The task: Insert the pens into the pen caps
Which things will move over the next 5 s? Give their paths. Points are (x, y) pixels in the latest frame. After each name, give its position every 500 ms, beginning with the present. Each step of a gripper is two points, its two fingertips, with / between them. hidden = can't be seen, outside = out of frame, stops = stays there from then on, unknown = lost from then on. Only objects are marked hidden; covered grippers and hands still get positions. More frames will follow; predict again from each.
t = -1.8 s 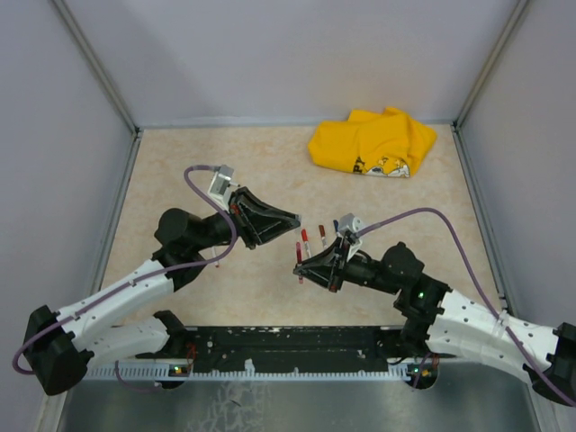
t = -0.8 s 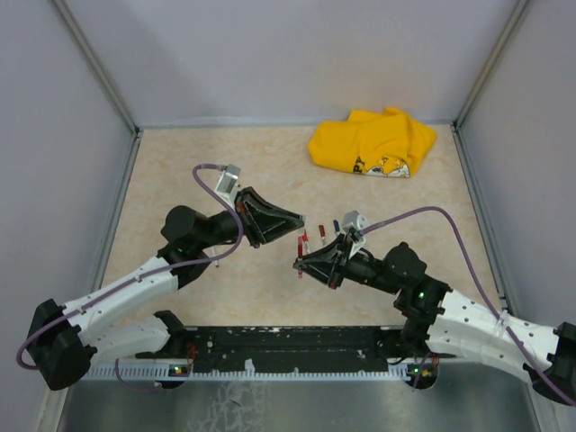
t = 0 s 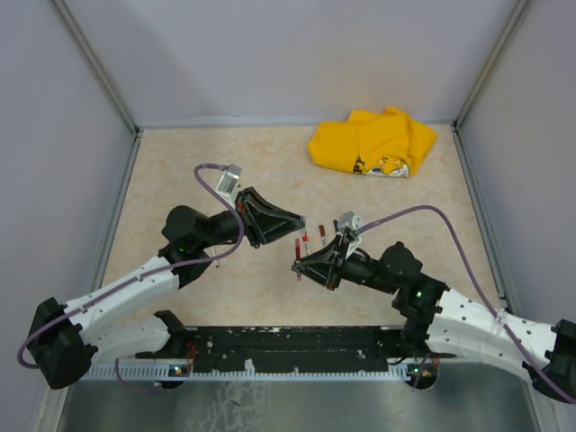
red pen: (298, 259) (300, 258) (301, 258) (301, 257) (301, 256) (314, 258) (328, 261) (341, 259) (347, 257) stops
robot's left gripper: (304, 220)/(304, 221) (304, 220)/(304, 221) (304, 220)/(304, 221) (304, 220)/(304, 221) (304, 220)/(304, 221) (303, 212)/(303, 213) (288, 227)/(289, 227) (278, 260)/(279, 261) (276, 268)/(278, 270) (269, 267)/(280, 276) (266, 270)/(275, 277)
robot's right gripper: (293, 263)/(294, 262) (297, 262)/(297, 261) (296, 262)/(296, 261) (297, 259)/(298, 258) (297, 258)/(298, 257) (301, 273)/(301, 272) (326, 267)/(327, 267) (339, 261)/(339, 261) stops

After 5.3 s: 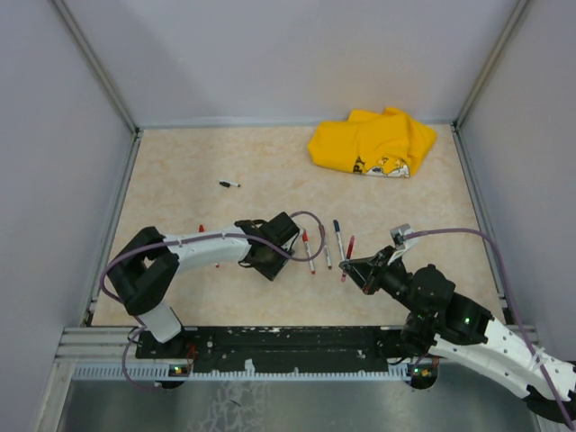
clear pen cap: hidden hidden (272, 266) (272, 266) (272, 266) (272, 266) (272, 266) (272, 266) (272, 266) (275, 254) (284, 230)
robot's left gripper: (263, 269)/(273, 277) (258, 262)/(267, 270) (253, 254)/(262, 261) (262, 246)/(271, 253) (265, 239)/(276, 245) (264, 255)/(280, 251) (269, 264)/(281, 259) (269, 265)/(278, 261) (271, 264)/(274, 263) (267, 261)/(268, 260) (280, 232)/(283, 231)

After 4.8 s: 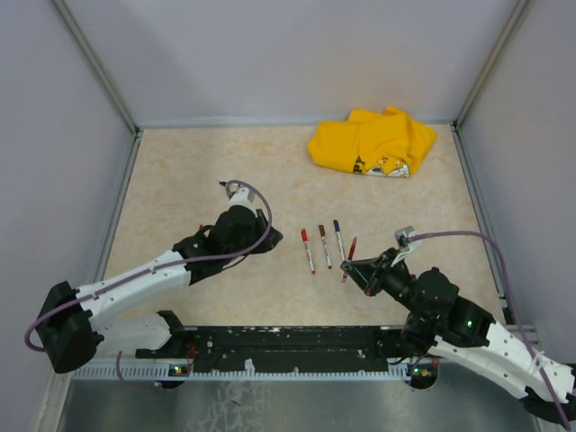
red pen: (349, 259) (313, 267) (325, 264) (366, 250) stops
clear pen cap: (281, 235) (291, 221) (293, 226) (298, 234) hidden hidden hidden hidden hidden hidden hidden
robot's left gripper: (278, 235)/(281, 235) (288, 221)/(291, 221) (279, 224)/(283, 224) (293, 235)/(299, 234) (316, 250)/(324, 249) (317, 256)/(325, 256) (318, 259)/(326, 259) (323, 258)/(328, 258) (324, 260)/(326, 260) (317, 244)/(319, 244) (274, 271)/(276, 271)
robot's right gripper: (344, 263)/(345, 263) (309, 272)/(310, 272) (329, 260)/(329, 259) (364, 254)/(365, 254) stops

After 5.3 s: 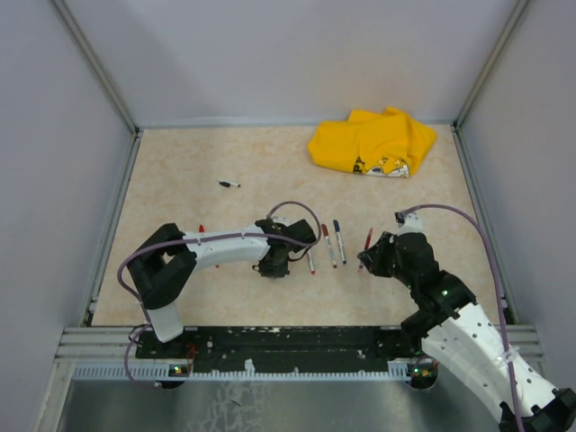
red pen: (365, 250) (361, 249) (353, 247) (333, 253) (306, 266) (297, 269) (299, 265) (301, 263) (304, 264) (308, 265) (305, 278)
clear pen cap: (275, 276) hidden hidden hidden (288, 220) (291, 221) (296, 224) (299, 226) stops
robot's left gripper: (270, 275)/(274, 275) (270, 277)/(274, 278) (275, 275)/(276, 275) (285, 242)/(286, 242) (285, 224)/(287, 224) (297, 226)/(298, 226) (298, 227)/(299, 228) (301, 228)/(302, 229) stops
robot's right gripper: (362, 255)/(363, 255) (362, 255)/(362, 255) (355, 253)/(356, 253) (330, 253)/(331, 253) (296, 278)/(296, 277) (292, 274)/(293, 273) (295, 270)/(296, 269) (297, 269)/(297, 268) (299, 270)/(300, 269) (304, 269)/(305, 268) (301, 283)/(302, 282)

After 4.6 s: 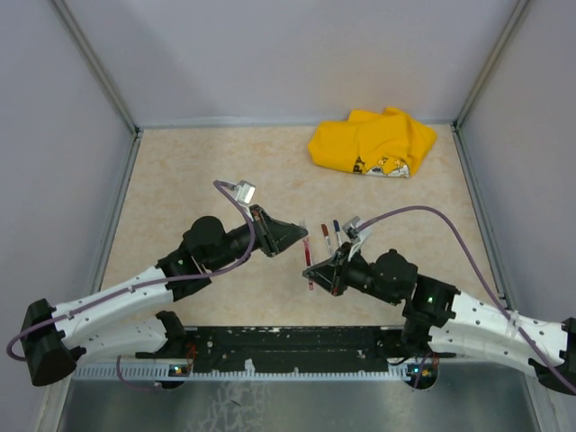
red pen: (309, 266) (307, 281) (323, 278) (340, 268) (340, 269) (338, 271) stops
clear pen cap: (304, 228) (302, 229) (302, 239) (297, 246) hidden hidden hidden (275, 267) stops
robot's left gripper: (305, 230)/(306, 230) (304, 232)/(304, 233) (307, 250)/(307, 251) (299, 245)/(299, 246) (279, 274)/(280, 275) (274, 279)/(280, 282) (266, 282)/(277, 288) (255, 276)/(265, 280) (255, 268)/(265, 271) (262, 261)/(271, 264) (261, 246)/(270, 247)
robot's right gripper: (305, 269)/(306, 269) (303, 290)/(304, 289) (321, 282)/(321, 281) (336, 273)/(337, 272) (337, 272)/(338, 272) (332, 276)/(332, 276) stops

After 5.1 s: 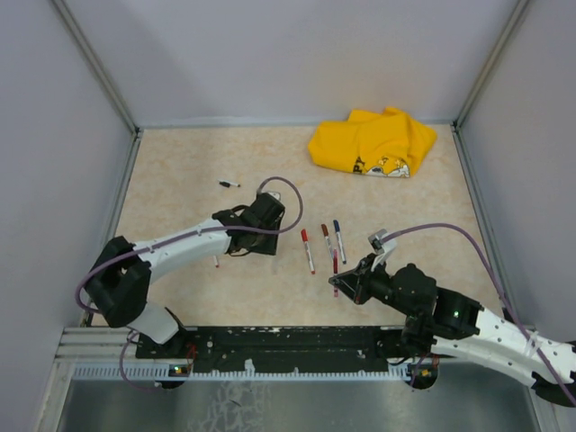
red pen: (336, 274) (334, 274) (334, 274) (335, 273) (341, 266) (330, 263) (309, 266) (292, 270) stops
clear pen cap: (275, 267) (275, 267) (275, 267) (275, 267) (278, 239) (279, 231) (283, 229) (288, 230) stops
robot's left gripper: (265, 248)/(275, 249) (269, 263)/(279, 265) (270, 266)/(280, 267) (276, 268)/(278, 268) (282, 246)/(284, 247) (277, 229)/(278, 229) (286, 229)/(287, 230) (289, 230)/(290, 231) stops
robot's right gripper: (331, 278)/(332, 277) (330, 278)/(331, 278) (330, 278)/(331, 278) (330, 278)/(331, 278) (339, 269)/(340, 269) (329, 266)/(330, 266) (296, 279)/(296, 278) (289, 276)/(290, 275) stops

